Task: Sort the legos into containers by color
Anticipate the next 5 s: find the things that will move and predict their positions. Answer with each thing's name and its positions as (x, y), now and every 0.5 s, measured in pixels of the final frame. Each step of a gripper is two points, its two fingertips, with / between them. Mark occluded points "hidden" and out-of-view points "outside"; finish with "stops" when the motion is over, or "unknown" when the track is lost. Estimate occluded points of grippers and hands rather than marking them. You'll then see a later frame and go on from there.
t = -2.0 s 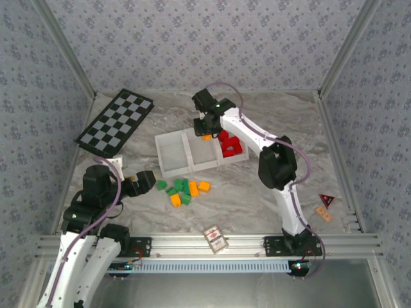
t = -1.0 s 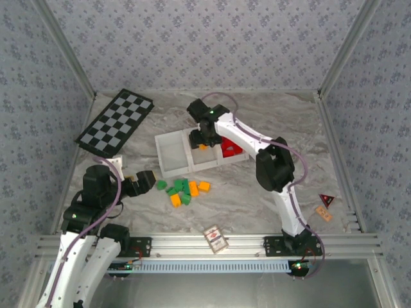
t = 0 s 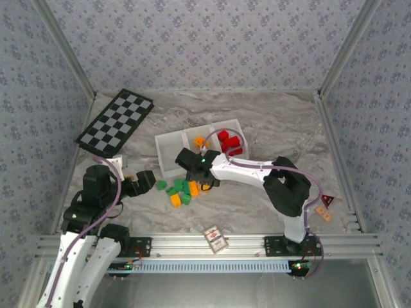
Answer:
orange lego brick: (204, 186) (205, 186) (205, 187) (205, 187) hidden (205, 141) (201, 145) hidden hidden hidden (199, 155)
robot's right gripper: (195, 175)/(213, 179) (198, 178)/(212, 181) (201, 180)/(213, 183) (206, 181)/(211, 182) (204, 151)/(211, 151) (200, 134)/(207, 134) (193, 139)/(204, 138) (190, 146)/(204, 144) (190, 175)/(199, 172) (194, 182)/(202, 180) (189, 186)/(197, 183)

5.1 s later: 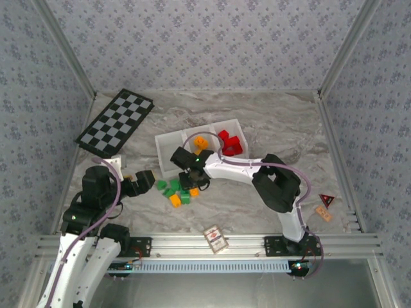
long orange lego brick: (193, 188) (195, 188) (195, 189) (197, 174) (200, 157) (201, 142) (199, 143) (197, 144) (195, 146) stops
robot's right gripper: (187, 186)/(195, 184) (188, 188)/(198, 185) (187, 189)/(200, 185) (192, 188)/(203, 185) (199, 184)/(206, 182) (200, 138)/(207, 137) (193, 140)/(204, 139) (191, 148)/(203, 146) (186, 183)/(202, 180) (177, 196)/(192, 193) (179, 195)/(190, 193)

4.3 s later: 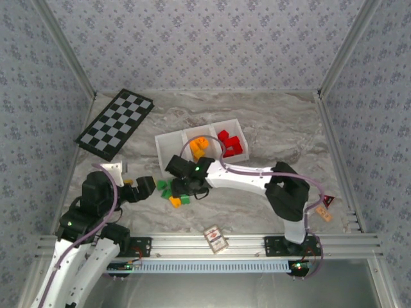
green lego brick: (185, 199) (185, 199) (185, 200) (188, 200) (191, 200) (188, 181) (180, 157) (175, 156) (172, 164) (172, 166) hidden
robot's right gripper: (178, 192)/(194, 189) (178, 196)/(191, 193) (178, 195)/(190, 193) (185, 195)/(195, 193) (187, 196)/(197, 195) (189, 189)/(196, 187) (173, 142)/(179, 141) (172, 152)/(180, 150) (165, 152)/(178, 148) (178, 178)/(193, 169) (179, 195)/(192, 183)

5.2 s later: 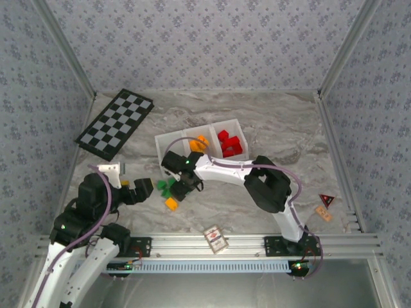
long green lego brick: hidden hidden (185, 186) (185, 186) hidden hidden hidden (170, 151) stops
robot's right gripper: (180, 195)/(192, 183) (180, 193)/(193, 180) (181, 194)/(196, 180) (185, 190)/(193, 183) (182, 176)/(186, 172) (165, 150)/(170, 147) (159, 151)/(174, 144) (159, 153)/(180, 142) (165, 181)/(186, 168) (161, 200)/(180, 185) (161, 208)/(177, 192)

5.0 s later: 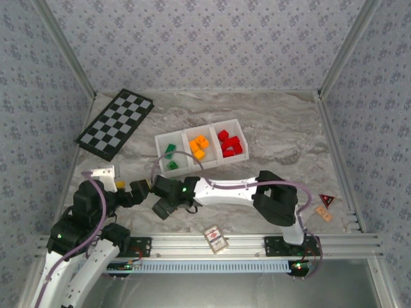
robot's left gripper: (124, 183)/(145, 181) (123, 183)/(144, 180) (123, 183)/(144, 180) (123, 182)/(144, 179) (123, 182)/(144, 179) (123, 182)/(145, 179) (139, 189)/(162, 186) (153, 183)/(175, 184) (166, 180)/(185, 181) (171, 179)/(187, 180) (163, 184)/(180, 183)
robot's right gripper: (161, 208)/(177, 192) (168, 211)/(178, 199) (174, 206)/(178, 201) (188, 156)/(194, 152) (194, 136)/(201, 133) (191, 139)/(203, 133) (206, 146)/(226, 138) (230, 157)/(252, 153) (233, 159)/(255, 155) (236, 159)/(258, 156) (237, 160)/(259, 157)

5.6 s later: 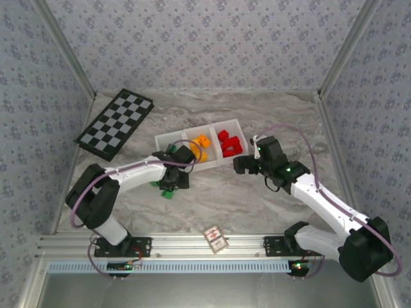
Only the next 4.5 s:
green lego brick: (173, 185) (178, 184) (180, 183) hidden (176, 156) (179, 162) stops
robot's left gripper: (168, 185)/(182, 185) (174, 184)/(181, 183) (175, 171)/(182, 170) (163, 145)/(170, 144) (164, 145)/(177, 145) (155, 154)/(173, 153) (154, 188)/(173, 190) (158, 193)/(174, 195) (159, 194)/(174, 195) (161, 194)/(169, 194)

